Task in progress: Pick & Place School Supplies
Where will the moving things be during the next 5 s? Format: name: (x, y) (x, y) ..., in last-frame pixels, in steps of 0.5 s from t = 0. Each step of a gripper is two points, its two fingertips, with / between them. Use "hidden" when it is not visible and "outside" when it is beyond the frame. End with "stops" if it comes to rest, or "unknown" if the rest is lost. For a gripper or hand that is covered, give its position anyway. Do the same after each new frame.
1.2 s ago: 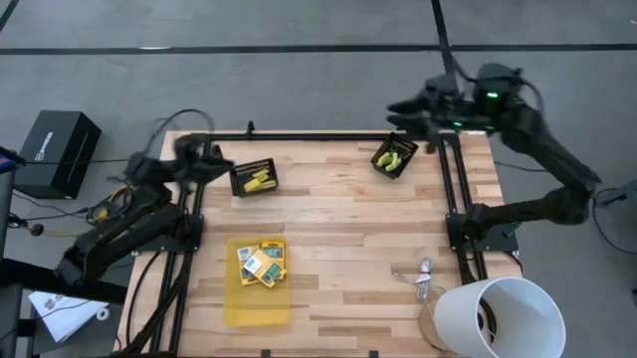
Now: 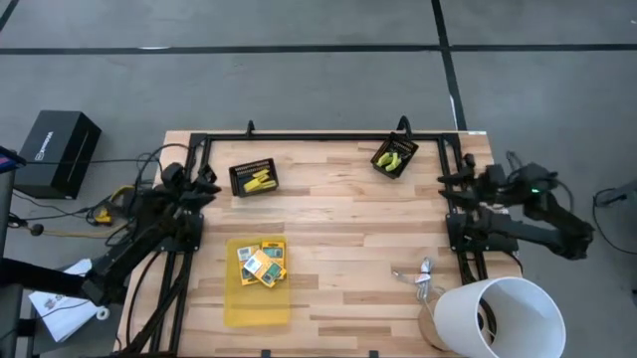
robot's left gripper: (220, 189)/(215, 196) (228, 191)/(224, 197) (243, 186)/(242, 192) (247, 179)/(249, 184) (245, 165)/(247, 170) (238, 154)/(240, 160) (217, 170)/(218, 178) (215, 175)/(215, 184) (215, 178)/(215, 188) (215, 188)/(213, 198) (214, 196)/(211, 206)
robot's right gripper: (439, 191)/(437, 180) (416, 193)/(416, 184) (405, 205)/(406, 196) (405, 202)/(408, 191) (405, 205)/(408, 193) (405, 206)/(407, 195) (405, 206)/(407, 194) (405, 203)/(407, 194) (405, 203)/(407, 194) (401, 200)/(402, 191) (400, 198)/(400, 189)

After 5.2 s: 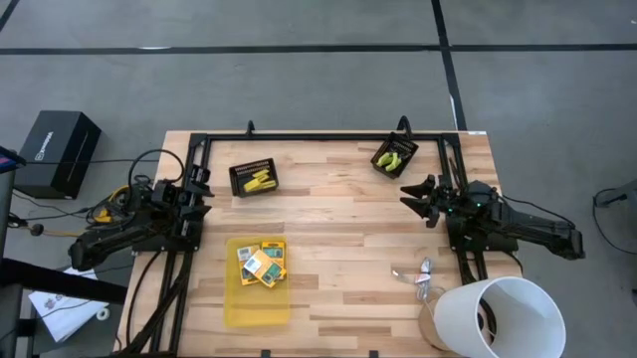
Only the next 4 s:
robot's left gripper: (214, 196)/(211, 206) (239, 202)/(236, 211) (246, 221)/(243, 229) (244, 232)/(239, 239) (235, 250)/(229, 257) (235, 250)/(228, 256) (238, 251)/(232, 258) (242, 253)/(236, 259) (243, 254)/(237, 260)

